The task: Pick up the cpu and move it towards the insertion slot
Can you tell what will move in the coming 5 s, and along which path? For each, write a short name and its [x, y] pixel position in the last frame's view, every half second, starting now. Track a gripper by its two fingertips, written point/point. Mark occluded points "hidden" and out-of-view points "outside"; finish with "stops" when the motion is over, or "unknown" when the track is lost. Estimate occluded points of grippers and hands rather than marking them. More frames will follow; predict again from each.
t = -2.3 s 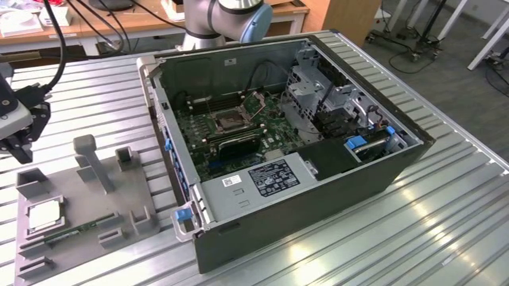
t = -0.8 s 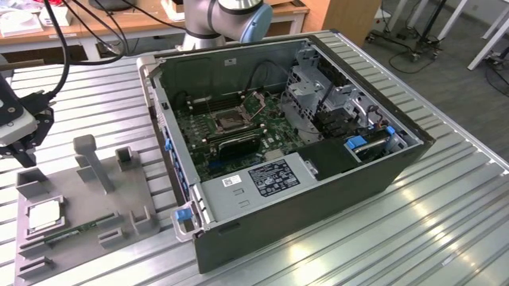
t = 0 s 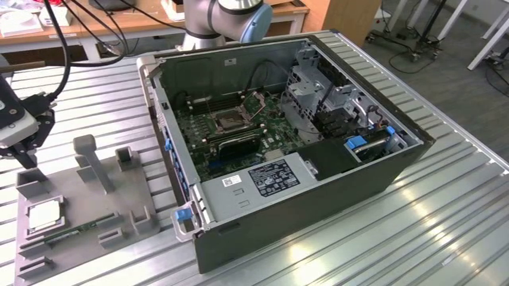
gripper: [78, 200]/[78, 200] [79, 201]/[78, 201] [79, 202]/[79, 202] [80, 205]/[79, 205] [80, 208]/[80, 209] [81, 212]/[80, 212] [81, 215]/[81, 215] [82, 216]/[81, 216] [81, 217]/[81, 217] [78, 218]/[77, 219] [76, 219]/[76, 220]

